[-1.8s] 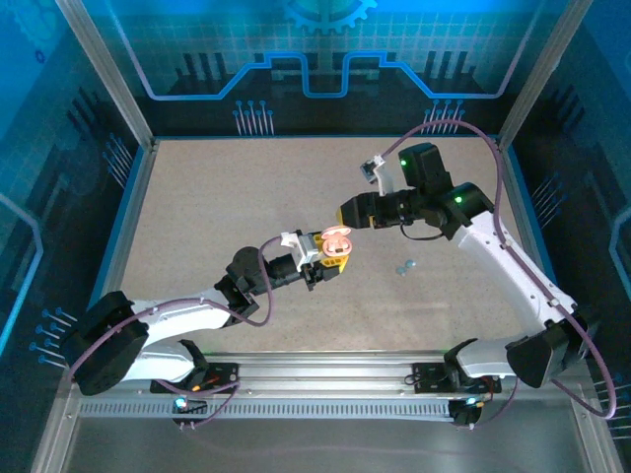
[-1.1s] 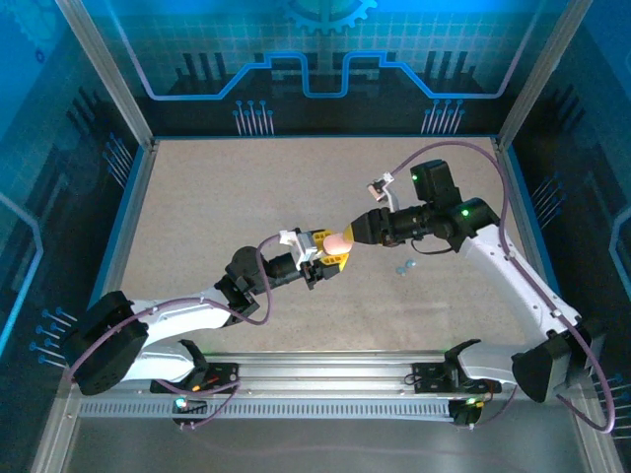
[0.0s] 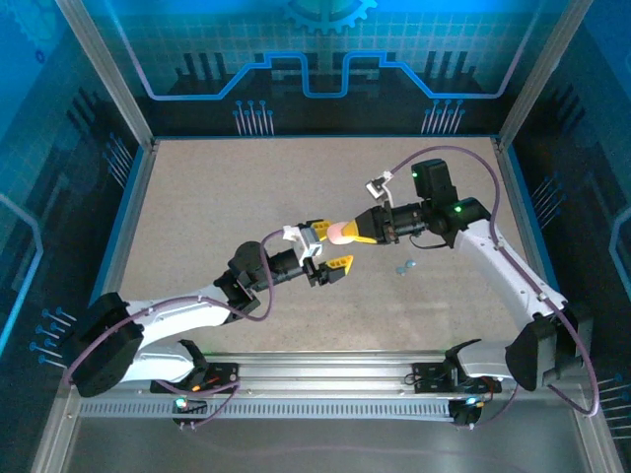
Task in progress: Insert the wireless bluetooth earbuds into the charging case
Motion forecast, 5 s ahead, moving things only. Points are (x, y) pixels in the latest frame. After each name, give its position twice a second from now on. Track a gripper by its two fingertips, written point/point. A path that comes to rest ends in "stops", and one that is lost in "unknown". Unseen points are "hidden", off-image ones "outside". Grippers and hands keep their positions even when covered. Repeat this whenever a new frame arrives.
pink charging case: (340, 233) (354, 233) (346, 234) (331, 228) stops
blue charging case: hidden hidden hidden (463, 228) (463, 228) (463, 228) (463, 228) (463, 228) (456, 225) (454, 220) (455, 220)
robot's left gripper: (339, 229)/(352, 255) (309, 219)/(334, 252) (265, 217)/(298, 230) (254, 219)/(287, 227) (258, 221)/(290, 230) (261, 221)/(293, 231) (282, 225)/(310, 237) (301, 230)/(327, 243) stops
robot's right gripper: (347, 233)/(348, 235) (366, 221)/(369, 224) (352, 237)/(355, 240) (333, 223)/(336, 226) (328, 221)/(336, 226) (337, 220)/(350, 226) (442, 198)/(458, 207) (463, 218)/(477, 231) (449, 218)/(462, 230) (428, 208)/(441, 218) (447, 192)/(462, 201)

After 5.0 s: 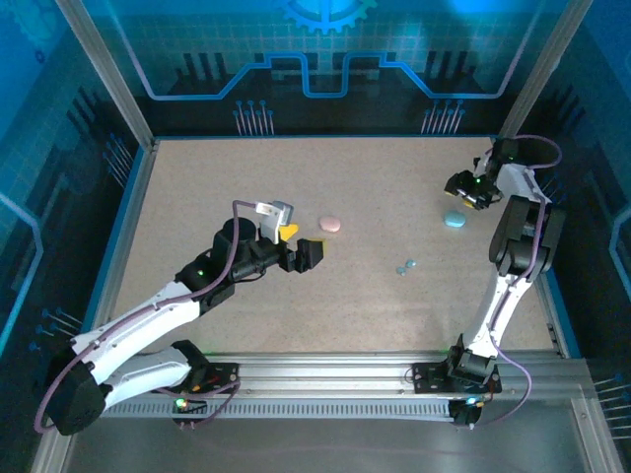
blue charging case: (455, 220) (454, 221) (446, 226) (447, 227) (447, 227) (445, 228) (442, 228) (404, 201) (371, 202) (355, 215) (354, 215)
robot's left gripper: (298, 228)/(324, 241) (297, 226)/(323, 240) (297, 226)/(323, 240) (297, 226)/(323, 240) (297, 226)/(323, 240) (297, 226)/(323, 240) (297, 226)/(323, 240) (278, 216)/(307, 220) (293, 209)/(314, 214) (323, 208)/(338, 217) (341, 210)/(355, 218)
robot's right gripper: (447, 192)/(462, 201) (442, 203)/(456, 211) (436, 213)/(451, 221) (436, 216)/(453, 222) (438, 218)/(456, 223) (435, 224)/(451, 227) (434, 228)/(447, 230) (409, 209)/(421, 208) (354, 216)/(362, 206) (352, 225)/(358, 211) (347, 227)/(353, 212)

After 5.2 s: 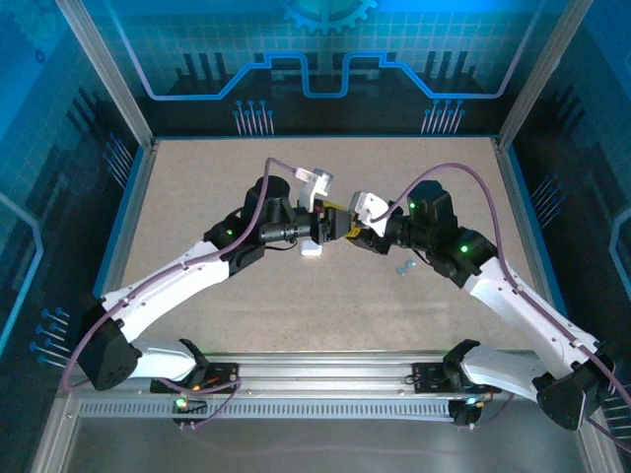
blue charging case: (353, 215) (350, 215) (351, 213) (349, 212) (350, 213) (342, 212) (341, 229) (341, 229) (341, 230) stops
robot's left gripper: (347, 212)/(356, 217) (341, 212)/(346, 213) (343, 209)/(347, 208) (343, 207)/(347, 207) (344, 208)/(348, 207) (330, 216)/(340, 233) (331, 220)/(338, 244) (336, 225)/(342, 245) (337, 226)/(342, 243) (338, 228)/(342, 244) (339, 231)/(342, 244)
robot's right gripper: (345, 228)/(351, 213) (350, 241)/(361, 215) (348, 226)/(359, 205) (347, 223)/(356, 207) (347, 222)/(353, 207) (345, 222)/(347, 209) (346, 240)/(345, 227) (345, 239)/(344, 227) (346, 241)/(345, 228) stops

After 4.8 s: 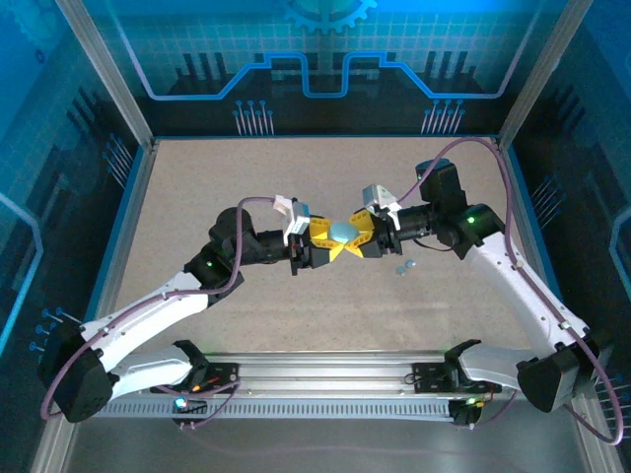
blue charging case: (343, 233) (343, 236) (344, 233) (345, 233) (345, 234) (343, 234) (343, 233) (338, 231) (334, 230) (332, 228) (329, 227)
robot's right gripper: (347, 244)/(346, 232) (351, 242)/(350, 225) (351, 227)/(352, 214) (348, 227)/(349, 221) (348, 225)/(349, 223) (347, 225)/(347, 223) (347, 225)/(347, 222) (355, 217)/(361, 200) (415, 217)/(428, 222) (400, 262)/(414, 269) (394, 262)/(407, 268)

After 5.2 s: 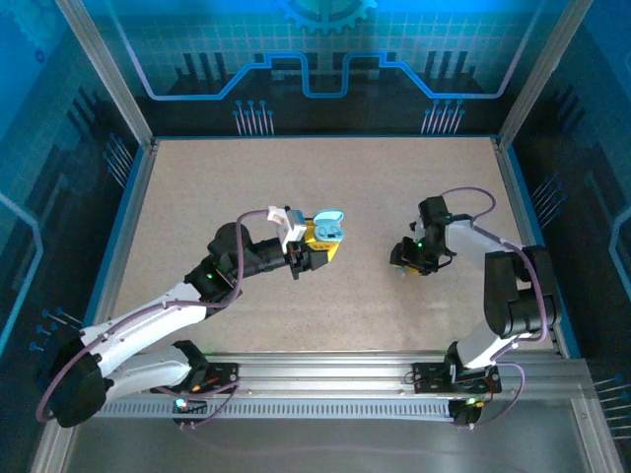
blue charging case: (328, 227) (328, 227) (328, 227) (328, 227) (328, 227) (328, 227) (327, 227) (327, 228) (326, 228) (316, 224) (315, 222)
blue earbud: (401, 270) (401, 270) (401, 270) (388, 274) (383, 274) (383, 274) (383, 274) (383, 274) (383, 274) (368, 244) (354, 221)
robot's left gripper: (331, 229)/(337, 242) (331, 229)/(337, 242) (331, 229)/(337, 242) (331, 229)/(337, 242) (331, 229)/(337, 242) (331, 230)/(336, 242) (330, 229)/(336, 242) (330, 230)/(336, 243) (330, 230)/(335, 243) (323, 230)/(330, 242) (312, 221)/(320, 232)
robot's right gripper: (394, 264)/(407, 269) (391, 266)/(405, 271) (391, 267)/(404, 272) (379, 272)/(392, 276) (376, 269)/(389, 272) (377, 268)/(388, 270) (376, 270)/(385, 272) (374, 270)/(383, 271) (377, 271)/(383, 271) (364, 244)/(368, 245) (349, 204)/(350, 208)

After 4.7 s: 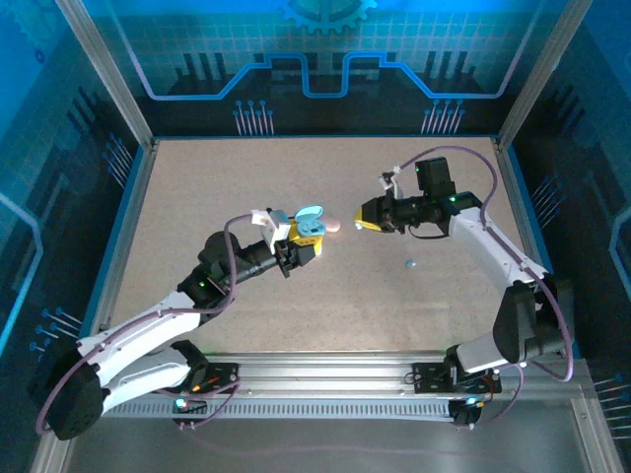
blue charging case: (310, 222) (318, 222) (326, 222) (327, 223) (328, 223) (329, 224) (329, 224) (330, 224) (327, 225) stops
blue earbud: (359, 225) (351, 219) (343, 216) (341, 221) (338, 226) (335, 230) (335, 230) (335, 231) (333, 231) stops
robot's left gripper: (313, 224)/(320, 236) (316, 221)/(324, 232) (328, 222)/(336, 235) (331, 224)/(338, 237) (332, 225)/(339, 237) (332, 226)/(339, 238) (333, 225)/(339, 238) (333, 225)/(340, 238) (333, 225)/(339, 238) (326, 226)/(333, 239) (326, 227)/(333, 240)
robot's right gripper: (355, 218)/(358, 220) (347, 201)/(348, 204) (340, 210)/(341, 210) (335, 218)/(337, 217) (334, 222)/(337, 221) (334, 222)/(339, 221) (338, 222)/(342, 222) (338, 222)/(344, 221) (355, 213)/(361, 212) (415, 232)/(425, 238) (402, 247)/(412, 252)

